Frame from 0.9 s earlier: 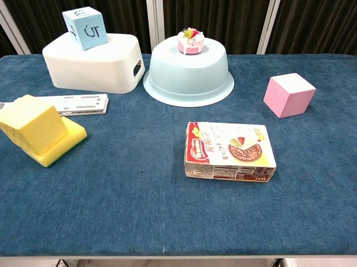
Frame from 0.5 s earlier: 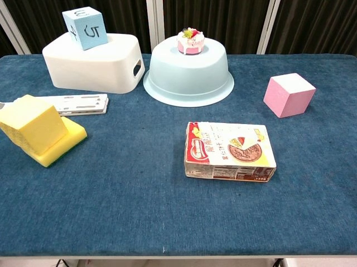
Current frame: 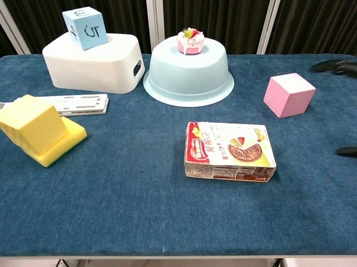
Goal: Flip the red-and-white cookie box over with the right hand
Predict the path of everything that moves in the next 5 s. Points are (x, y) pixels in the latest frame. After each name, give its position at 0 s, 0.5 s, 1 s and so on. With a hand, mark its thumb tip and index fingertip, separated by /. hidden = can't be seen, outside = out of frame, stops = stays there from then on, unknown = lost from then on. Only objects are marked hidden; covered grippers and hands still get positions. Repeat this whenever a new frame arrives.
red-and-white cookie box: (229, 151) (229, 151) (229, 151) (216, 126) (210, 101) (221, 96) (218, 101) (225, 107) (239, 108) (243, 108) (242, 108)
right robot hand: (336, 152)/(311, 69) (218, 175)/(201, 103) (200, 172)/(189, 110) (187, 141)/(183, 84) (186, 108)/(187, 55) (208, 94)/(208, 49) (209, 98)/(212, 52) (220, 106)/(225, 56) (248, 111)/(245, 54) (277, 97)/(267, 27) (268, 92)/(256, 31)

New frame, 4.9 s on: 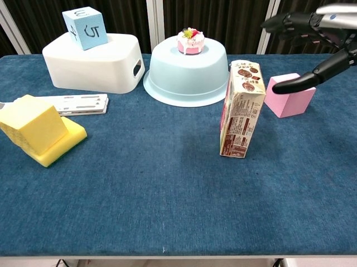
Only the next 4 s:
red-and-white cookie box: (242, 108) (242, 108) (241, 106) (224, 84) (212, 86) (212, 116) (215, 131) stops
right robot hand: (273, 89)/(262, 26) (248, 106)/(236, 51) (243, 111)/(231, 58) (233, 89)/(226, 41) (226, 91)/(222, 47) (227, 122)/(222, 75) (248, 130)/(240, 73) (277, 124)/(264, 63) outside

